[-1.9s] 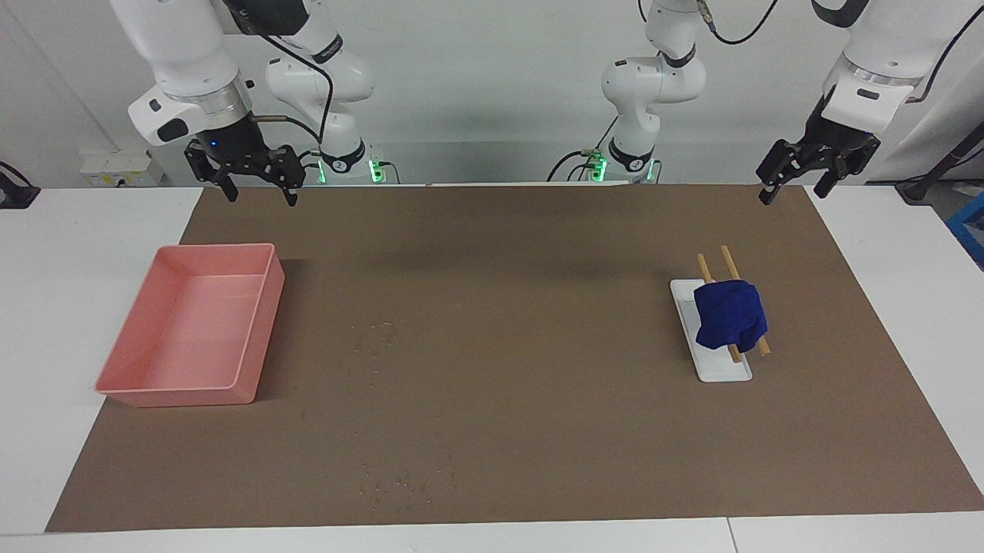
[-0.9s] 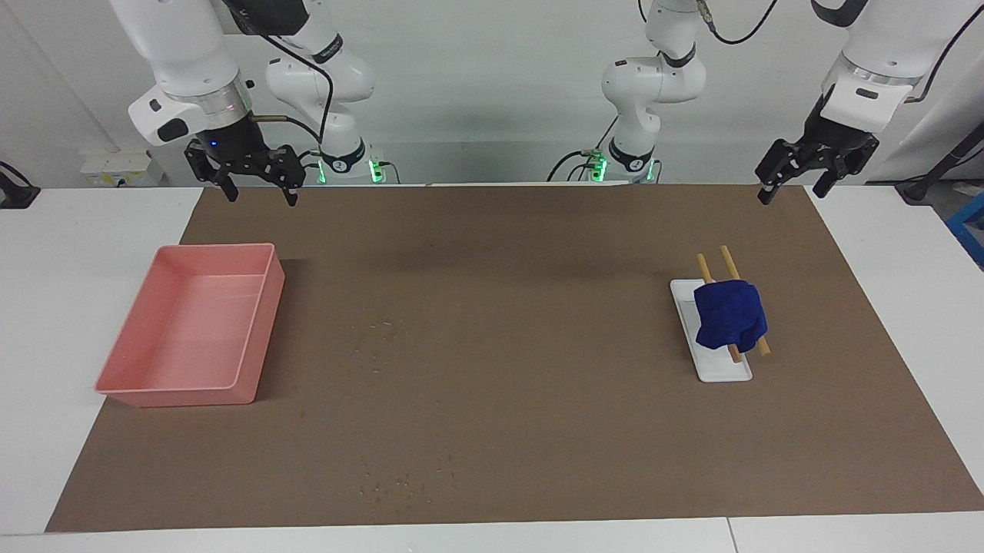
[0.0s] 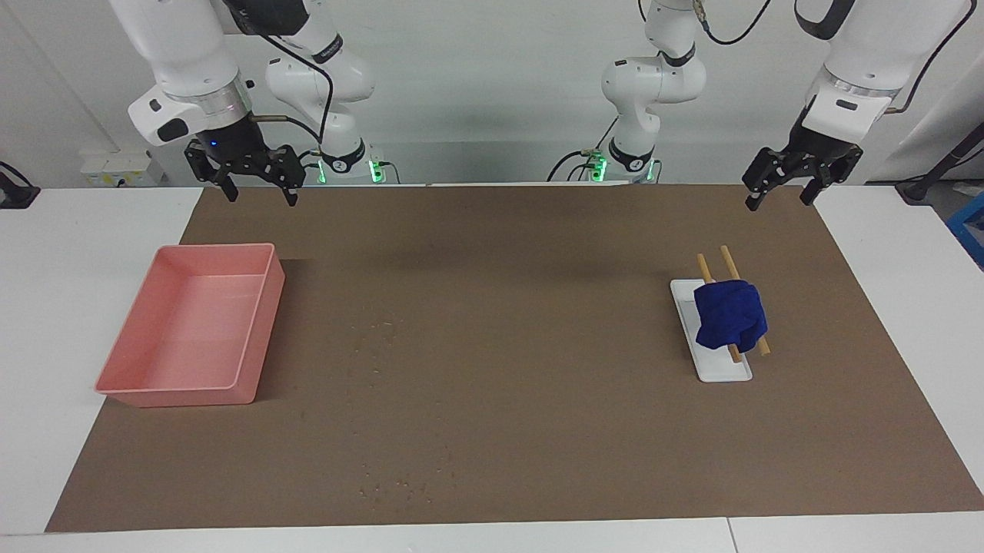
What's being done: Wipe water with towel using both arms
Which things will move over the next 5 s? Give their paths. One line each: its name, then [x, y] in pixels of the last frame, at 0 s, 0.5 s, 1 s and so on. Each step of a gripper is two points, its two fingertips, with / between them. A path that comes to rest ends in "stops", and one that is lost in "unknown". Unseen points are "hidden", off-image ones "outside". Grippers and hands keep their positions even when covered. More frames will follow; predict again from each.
blue towel: [730, 315] [730, 315] [730, 315] [730, 315] [730, 315] [730, 315] [732, 309] [726, 290] [667, 265] [574, 244] [509, 234]
robot's left gripper: [755, 206]/[806, 200] [754, 234]/[801, 227] [745, 272]/[789, 266] [742, 303]/[781, 298] [741, 308]/[773, 304] [744, 310]/[761, 308] [753, 304]/[757, 303] [757, 278]/[761, 277] [688, 251]/[690, 249] [573, 225]/[575, 222] [517, 216]/[517, 213]
robot's right gripper: [236, 197]/[291, 201] [236, 197]/[291, 201] [236, 197]/[291, 201] [235, 197]/[290, 201] [237, 196]/[292, 200] [238, 196]/[293, 200] [238, 196]/[293, 200] [237, 196]/[292, 200] [227, 190]/[283, 195] [255, 189]/[303, 201] [337, 192]/[364, 216]

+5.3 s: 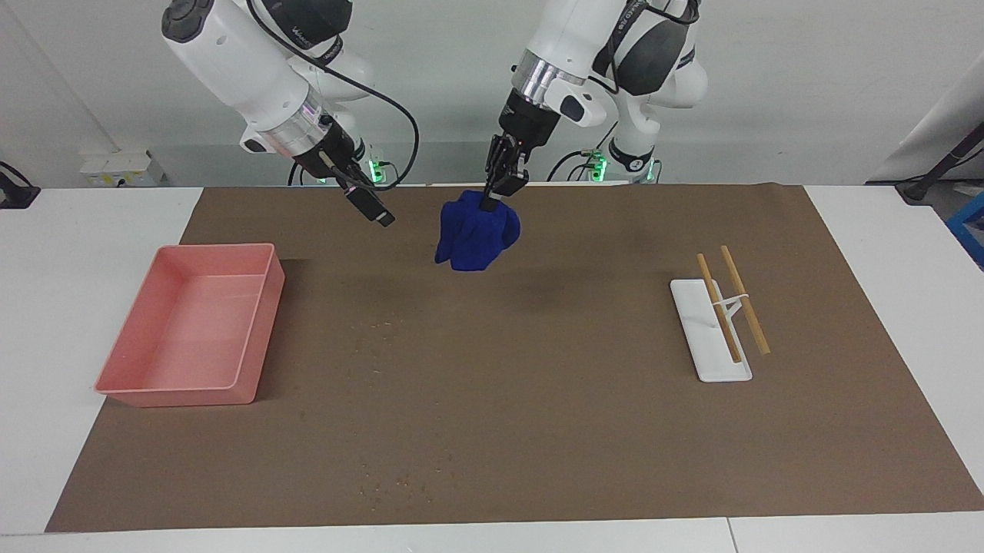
blue towel: [477, 230] [460, 230] [443, 221] [441, 219] [434, 232] [407, 280] [369, 359] [349, 410] [346, 425] [362, 406] [371, 361]
robot's left gripper: [486, 209]/[485, 207] [471, 205]/[469, 203] [449, 193]/[447, 191] [448, 194]/[447, 192] [460, 201]/[446, 183] [521, 230]/[503, 203] [583, 245]/[582, 214] [637, 234]/[658, 206] [693, 219]/[731, 203] [727, 211]/[776, 203] [739, 205]/[791, 200]
robot's right gripper: [370, 191]/[389, 222] [403, 206]/[413, 241] [424, 204]/[432, 239] [435, 220]/[436, 230] [432, 229]/[432, 237] [405, 274]/[406, 282] [357, 368]/[358, 375] [340, 420]/[342, 427] [342, 426]/[346, 433] [363, 406]/[367, 413] [370, 361]/[374, 367]

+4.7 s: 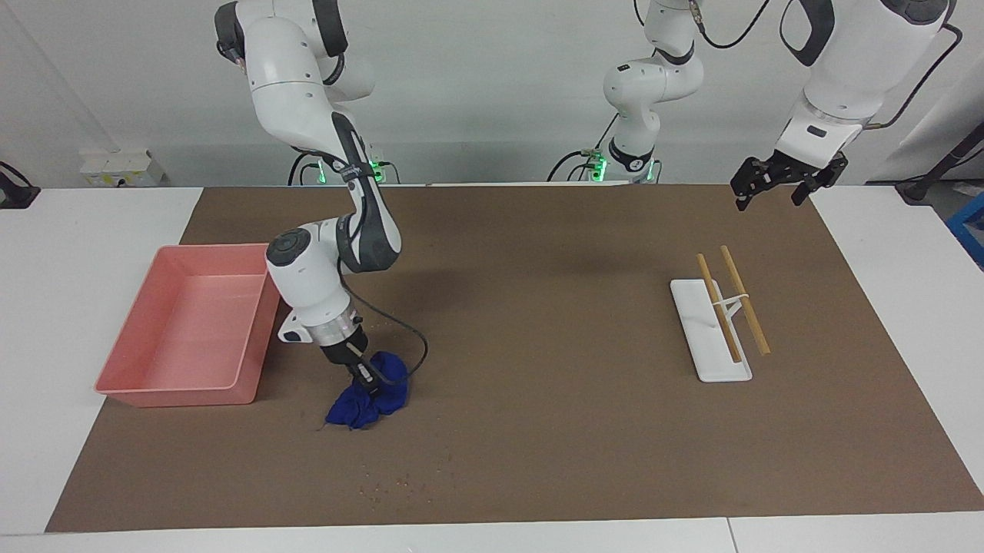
blue towel: [371, 392] [372, 335] [378, 299] [385, 307] [387, 339] [379, 372] [341, 335] [237, 293] [203, 287] [219, 293] [228, 302]
robot's right gripper: [370, 389]/[374, 395] [372, 331]/[377, 336] [377, 295]/[382, 301] [386, 307]/[392, 312] [389, 340]/[394, 344] [373, 377]/[379, 382] [337, 338]/[345, 343] [232, 293]/[241, 296] [198, 289]/[207, 290] [213, 294]/[226, 295] [184, 284]/[231, 283]

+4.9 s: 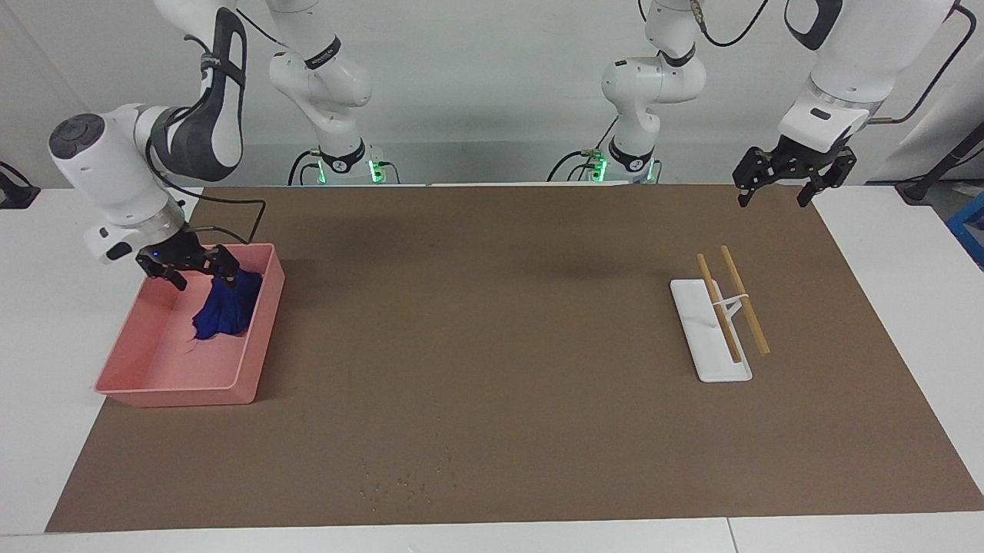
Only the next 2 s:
robot's right gripper: [186, 287]/[231, 286] [238, 258]/[288, 259] [251, 225]/[305, 229] [231, 208]/[286, 212] [225, 204]/[279, 209]

